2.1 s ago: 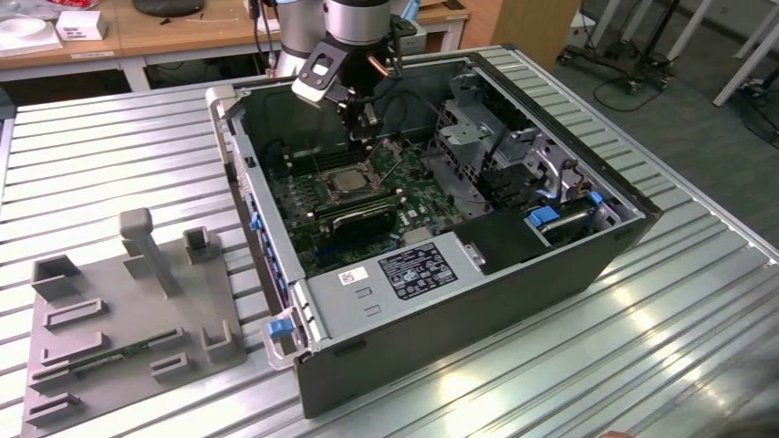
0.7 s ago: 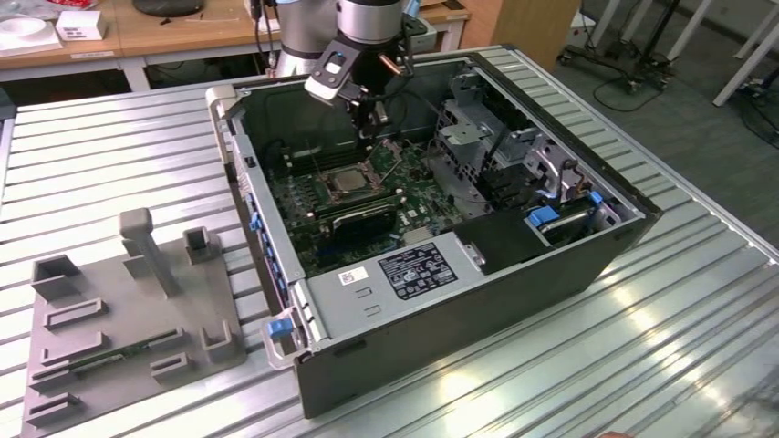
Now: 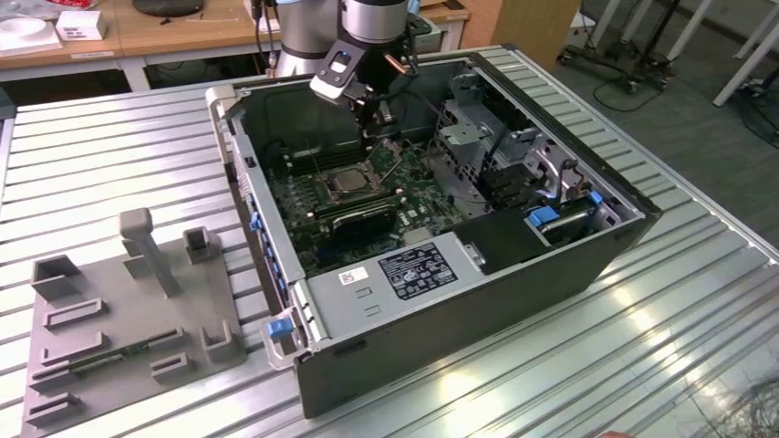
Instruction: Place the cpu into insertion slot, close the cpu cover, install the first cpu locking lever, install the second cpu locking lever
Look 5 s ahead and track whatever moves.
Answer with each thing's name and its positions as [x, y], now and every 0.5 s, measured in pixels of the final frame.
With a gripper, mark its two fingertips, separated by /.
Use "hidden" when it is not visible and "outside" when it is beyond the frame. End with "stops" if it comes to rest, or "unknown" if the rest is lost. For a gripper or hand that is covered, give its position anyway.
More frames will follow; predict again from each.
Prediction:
gripper: [368, 149]/[368, 148] [369, 148]/[368, 148] [370, 148]/[370, 148] [371, 148]/[370, 148] [371, 148]/[371, 148] [371, 148]/[371, 148] [371, 148]/[371, 148] [375, 147]/[375, 147] [382, 146]/[381, 145] [387, 144]/[387, 144] [390, 144]/[390, 143]

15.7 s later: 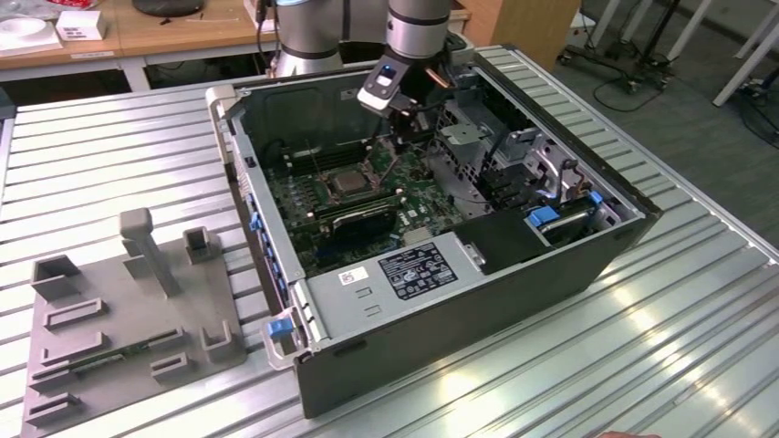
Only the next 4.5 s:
metal cpu socket cover: [382, 158] [379, 158] [375, 159] [370, 159] [360, 170] [351, 181] stops
gripper: [401, 153]/[401, 153] [397, 154]/[397, 154] [393, 155]/[393, 155] [388, 156]/[388, 156] [383, 157]/[382, 157] [376, 159]/[376, 159] [369, 160]/[369, 160] stops

